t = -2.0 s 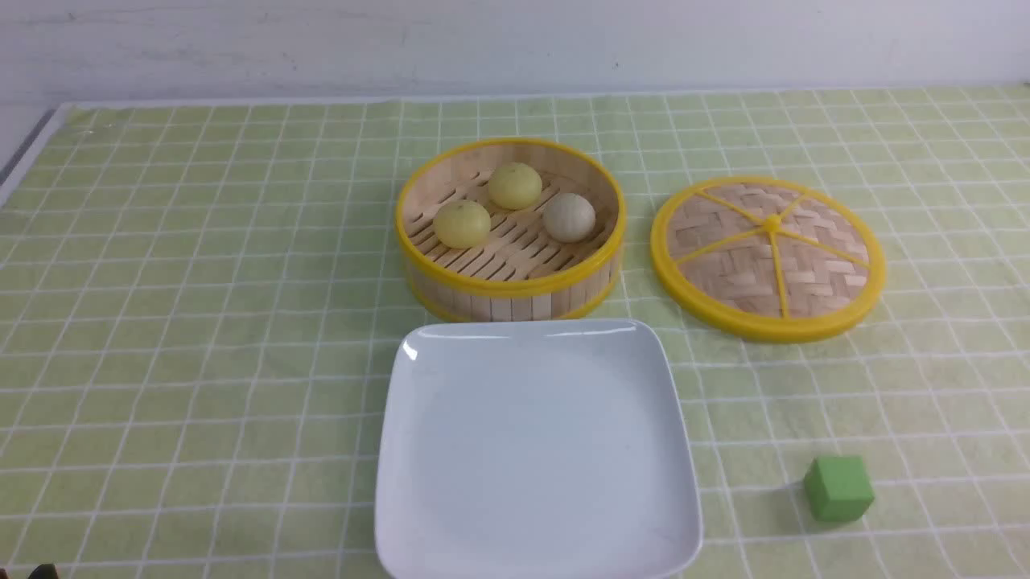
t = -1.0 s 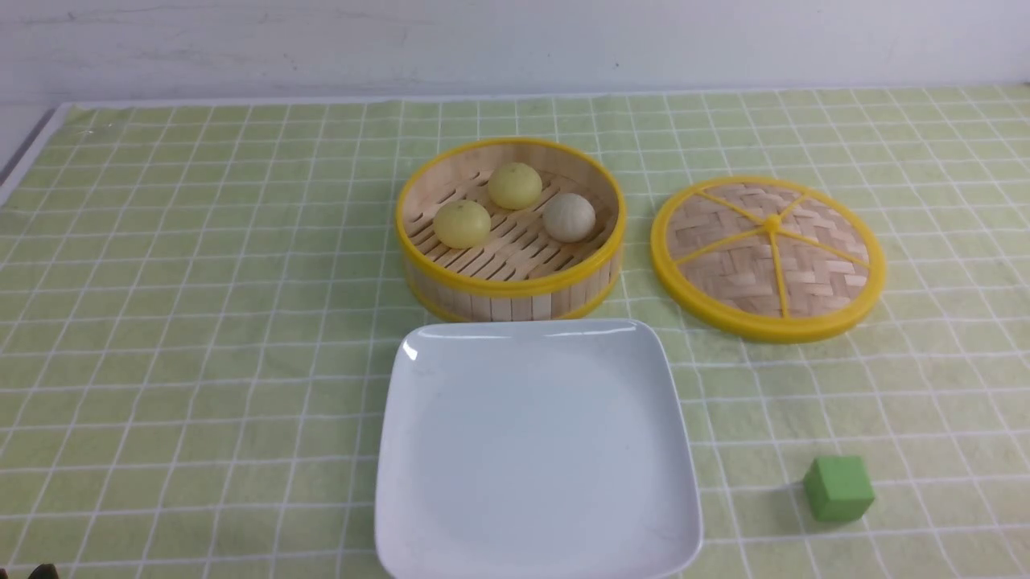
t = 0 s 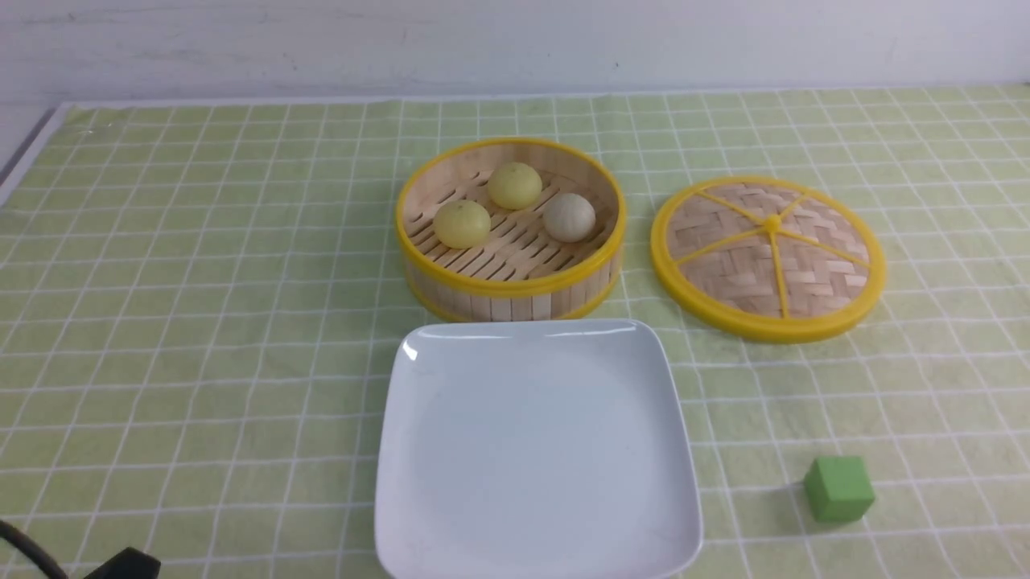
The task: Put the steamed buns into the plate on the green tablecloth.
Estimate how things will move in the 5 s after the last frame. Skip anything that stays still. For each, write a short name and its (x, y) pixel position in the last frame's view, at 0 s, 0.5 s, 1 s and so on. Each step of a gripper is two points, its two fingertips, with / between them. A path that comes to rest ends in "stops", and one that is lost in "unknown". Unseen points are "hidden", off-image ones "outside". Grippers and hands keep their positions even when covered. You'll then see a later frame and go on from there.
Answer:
white steamed bun: (568, 217) (568, 217) (568, 217) (568, 217) (567, 211) (585, 246) (616, 330) (624, 379) (629, 409) stops
robot's left gripper: outside/(128, 567) (79, 509)/(82, 505) (180, 556)/(184, 554) (165, 556)/(192, 546) (162, 557)/(193, 546) (140, 563)/(174, 552) (134, 567)/(169, 557) (132, 568)/(168, 557) outside outside outside
robot's right gripper: outside outside (857, 445)/(866, 447) (586, 251)/(623, 243) (556, 213)/(589, 203) (566, 111)/(570, 110) (594, 384)/(609, 378) (554, 248)/(589, 237) (500, 184)/(541, 176) (512, 213)/(560, 196) (586, 161)/(586, 161)

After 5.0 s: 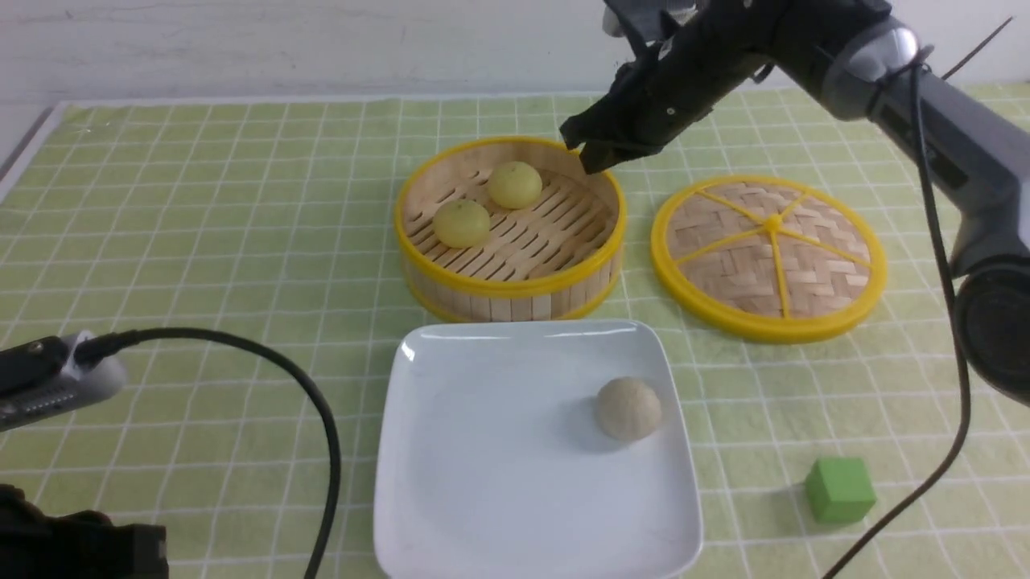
yellow steamed bun: (515, 185) (513, 185) (510, 187) (513, 186) (517, 185) (514, 188) (513, 191) (591, 100) (694, 29) (642, 362) (628, 517)
robot's left gripper: outside outside/(151, 572) outside/(151, 572) outside outside outside outside outside outside (81, 550)/(124, 541) (89, 544)/(131, 533)
robot's right gripper: (586, 161)/(586, 161) (526, 186)/(547, 170) (518, 213)/(530, 197) (522, 221)/(522, 220) (528, 169)/(543, 157) (526, 179)/(540, 169) (526, 199)/(528, 197) (597, 82)/(598, 81) (705, 2)/(708, 1) (639, 408)/(642, 406) (597, 510)/(632, 478)

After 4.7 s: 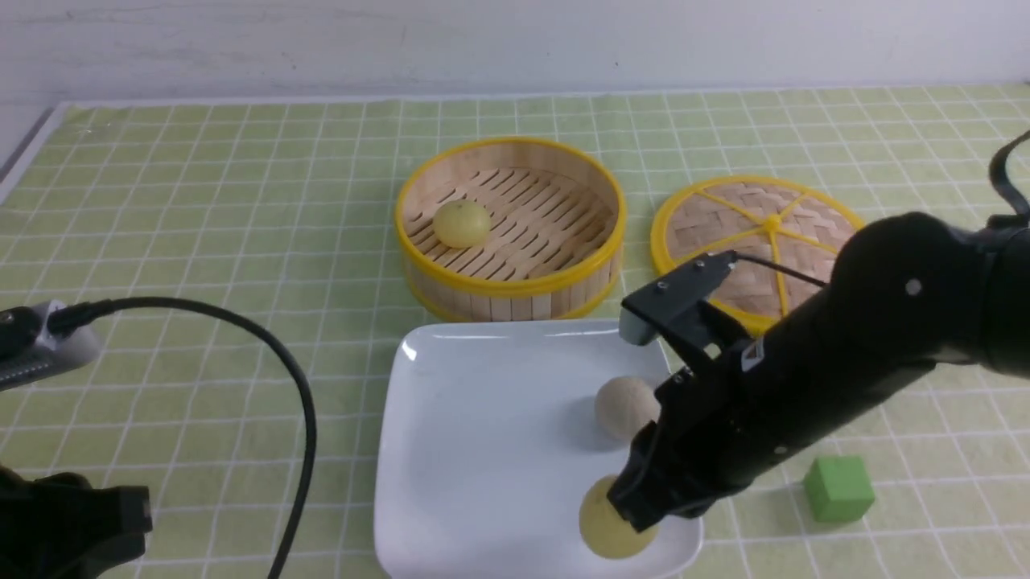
yellow steamed bun: (618, 518) (636, 517) stops
yellow steamed bun: (462, 224) (462, 224) (462, 224) (462, 224) (462, 226) (467, 321) (473, 430) (475, 466) stops
robot's left gripper: (87, 545)/(128, 534) (97, 543)/(138, 532) (280, 353)/(281, 353) (424, 215)/(468, 217) (455, 239)/(463, 239) (392, 132)/(394, 132) (452, 433)/(483, 437) (444, 355)/(506, 362) (462, 369)/(463, 369) (459, 368)/(460, 369) (425, 352)/(427, 352)
robot's right gripper: (612, 503)/(620, 496) (662, 444)/(700, 409) (997, 412)/(997, 412) (979, 513)/(980, 512) (953, 464)/(955, 463) (954, 488)/(957, 486) (975, 511)/(979, 509) outside outside outside outside

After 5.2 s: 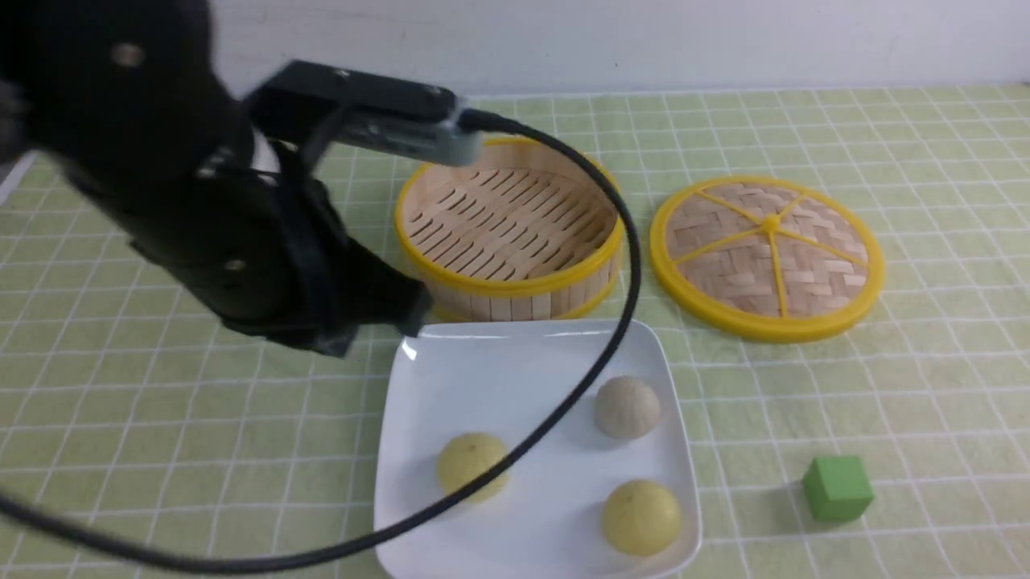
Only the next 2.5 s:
robot's left gripper: (356, 335)/(358, 336) outside (38, 477)/(41, 477) (97, 518)/(102, 519) outside outside

